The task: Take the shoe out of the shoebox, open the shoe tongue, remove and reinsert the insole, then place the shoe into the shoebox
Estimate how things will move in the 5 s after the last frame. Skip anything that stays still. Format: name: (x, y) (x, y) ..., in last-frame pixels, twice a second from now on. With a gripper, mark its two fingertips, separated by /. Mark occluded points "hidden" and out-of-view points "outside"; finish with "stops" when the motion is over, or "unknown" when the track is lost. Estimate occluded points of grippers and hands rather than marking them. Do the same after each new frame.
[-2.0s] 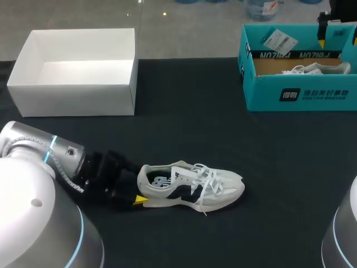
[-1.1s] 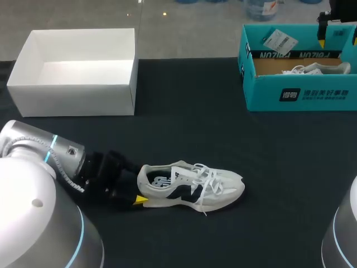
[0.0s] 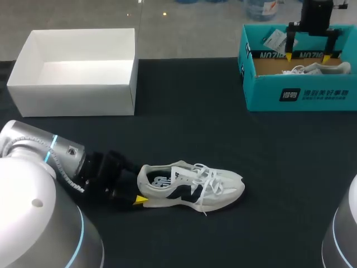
robot's right gripper: (290, 62)/(319, 64) (269, 87)/(299, 90) (263, 93)/(294, 97) (262, 94)/(292, 98) (234, 117)/(266, 123) (201, 142)/(234, 150) (198, 148)/(230, 156) (198, 148)/(230, 156) (191, 163)/(224, 172) (177, 167)/(209, 174) (165, 166)/(198, 170)

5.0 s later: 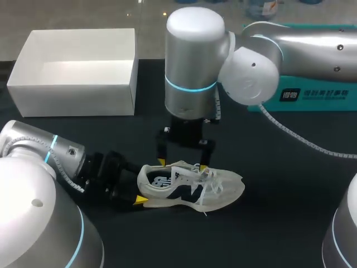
robot's right gripper: (165, 166)/(198, 170) (159, 168)/(191, 170) (158, 172)/(190, 170) (162, 178)/(193, 172) (164, 184)/(194, 176) (169, 180)/(199, 173) (173, 176)/(202, 171) (176, 177)/(205, 172) (182, 175)/(199, 173) (198, 173)/(199, 173) (209, 171)/(210, 171)

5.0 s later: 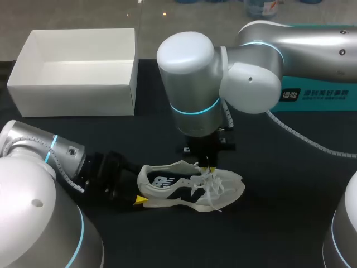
robot's right gripper: (209, 171)/(210, 171) (216, 171)/(218, 171) (208, 169)/(217, 169) (208, 175)/(212, 175) (218, 175)/(219, 175) (221, 176)/(226, 176) (203, 160)/(232, 165) (181, 157)/(215, 152) (180, 165)/(206, 147) (183, 167)/(196, 141) (193, 163)/(200, 138)

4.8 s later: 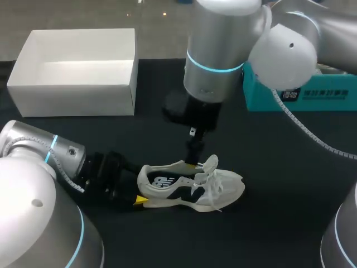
robot's right gripper: (191, 166)/(198, 140) (193, 162)/(199, 140) (188, 157)/(189, 155) (187, 156)/(187, 156) (186, 156)/(186, 156) (186, 164)/(186, 164) (182, 168)/(182, 168) (179, 169)/(179, 169) (177, 171)/(177, 171) (177, 172)/(177, 172) (174, 177)/(177, 168)

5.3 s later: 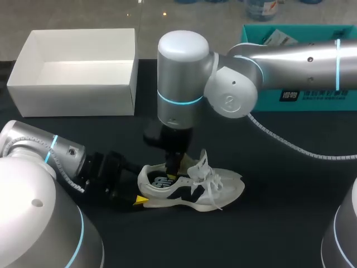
robot's right gripper: (172, 179)/(176, 170) (165, 187)/(168, 181) (166, 188)/(166, 188) (170, 183)/(170, 183) (175, 177)/(175, 177) (172, 177)/(172, 177) (170, 182)/(173, 175) (169, 186)/(172, 175) (163, 195)/(166, 186) (165, 191)/(165, 190) (166, 190)/(166, 189)

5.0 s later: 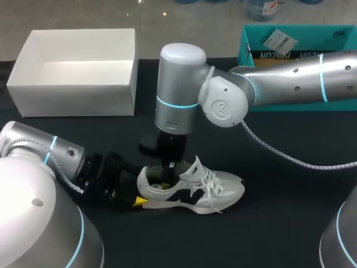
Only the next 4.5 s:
black insole with white logo: (186, 189) (186, 186) (187, 182) (187, 180) (186, 179) (183, 179) stops
robot's right gripper: (166, 190)/(166, 189) (171, 181)/(171, 180) (175, 171)/(176, 170) (178, 171)/(178, 170) (174, 168)/(175, 167) (166, 169)/(168, 162) (166, 174)/(171, 158) (169, 175)/(174, 156) (164, 177)/(168, 159) (164, 174)/(166, 165)

